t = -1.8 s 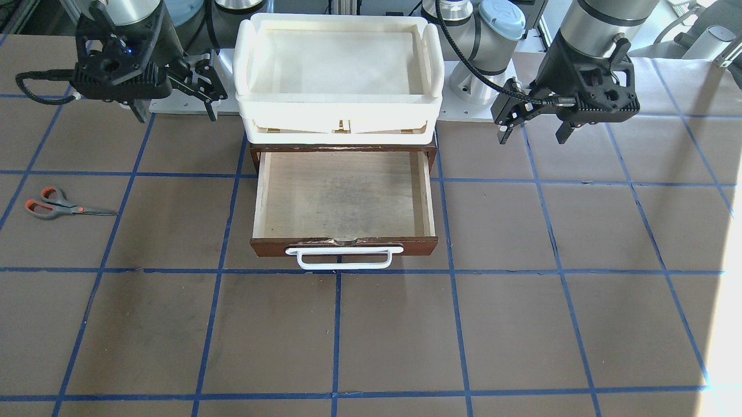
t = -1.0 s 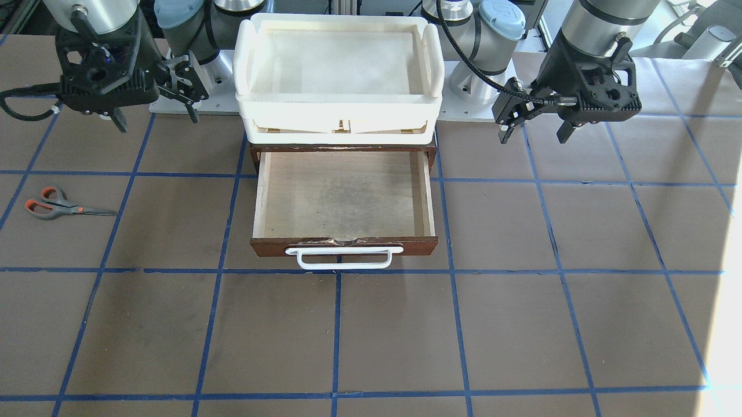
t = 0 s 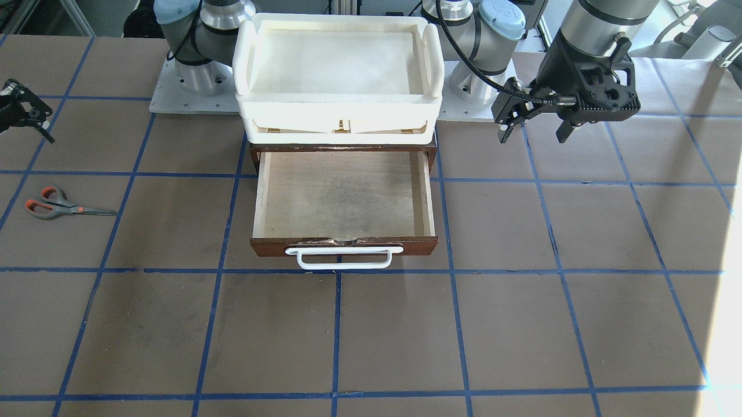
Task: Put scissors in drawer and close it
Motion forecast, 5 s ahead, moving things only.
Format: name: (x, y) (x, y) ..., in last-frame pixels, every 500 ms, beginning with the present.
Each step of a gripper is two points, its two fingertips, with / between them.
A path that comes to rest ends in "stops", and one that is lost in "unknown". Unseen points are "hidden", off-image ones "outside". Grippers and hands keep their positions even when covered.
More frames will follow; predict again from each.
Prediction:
scissors with orange and grey handles: (67, 206) (67, 206) (67, 206) (67, 206) (67, 206) (67, 206) (58, 209) (29, 220) (42, 225) (146, 218) (251, 212)
robot's right gripper: (74, 146)/(32, 183) (63, 160)/(33, 195) (87, 180)/(67, 214) (105, 184)/(89, 217) (107, 186)/(92, 216) (102, 191)/(95, 205) (93, 193)/(87, 205) (41, 206)/(33, 219) (66, 225)/(56, 241) (196, 216)/(190, 232) (306, 205)/(305, 220)

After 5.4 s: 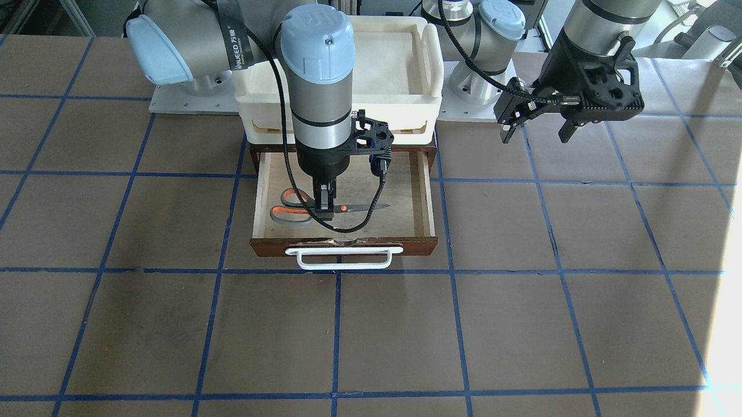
scissors with orange and grey handles: (325, 207) (333, 205) (340, 204) (343, 205) stops
robot's left gripper: (565, 132)/(509, 134) (565, 132)/(509, 135) (565, 132)/(510, 135) (567, 125)/(510, 125) (566, 123)/(510, 124) (569, 135)/(512, 135) (567, 140)/(510, 141) (569, 159)/(513, 161) (562, 192)/(507, 196) (519, 237)/(465, 244) (463, 269)/(414, 280)
robot's right gripper: (335, 197)/(334, 212) (349, 193)/(349, 207) (350, 190)/(349, 204) (356, 190)/(355, 204) (357, 191)/(356, 205) (357, 187)/(355, 208) (359, 177)/(355, 217) (342, 172)/(329, 215) (278, 162)/(245, 203) (222, 150)/(167, 176) (218, 153)/(160, 160)

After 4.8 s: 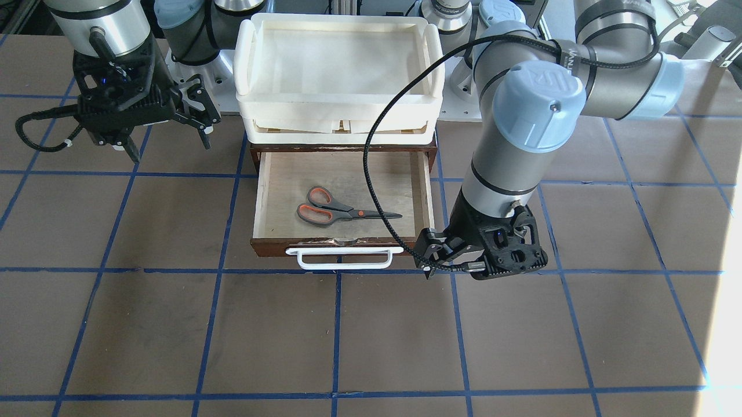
scissors with orange and grey handles: (344, 210) (344, 210) (344, 210) (344, 209) (344, 208) (345, 201) (346, 192) (347, 182) (345, 174) (344, 168) hidden
wooden drawer with white handle: (343, 205) (343, 205) (343, 205) (343, 204) (343, 202) (344, 197) (345, 190) (345, 183) (345, 176) (344, 171) (344, 169)
robot's left gripper: (485, 257)/(434, 267) (437, 281)/(390, 293) (414, 277)/(370, 289) (413, 263)/(369, 275) (413, 251)/(370, 264) (410, 241)/(366, 255) (413, 226)/(370, 240) (416, 212)/(374, 227) (417, 201)/(376, 218) (415, 190)/(375, 208) (410, 177)/(371, 195)

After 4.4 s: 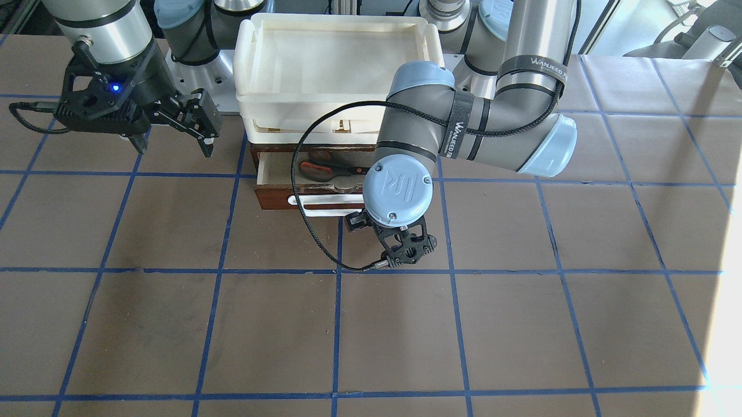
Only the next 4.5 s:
robot's left gripper: (415, 192)/(375, 210) (411, 180)/(371, 198) (406, 170)/(367, 188) (404, 161)/(365, 178) (404, 157)/(365, 174) (406, 161)/(367, 178) (421, 207)/(379, 224) (476, 241)/(429, 259) (515, 229)/(458, 240) (547, 197)/(487, 200)

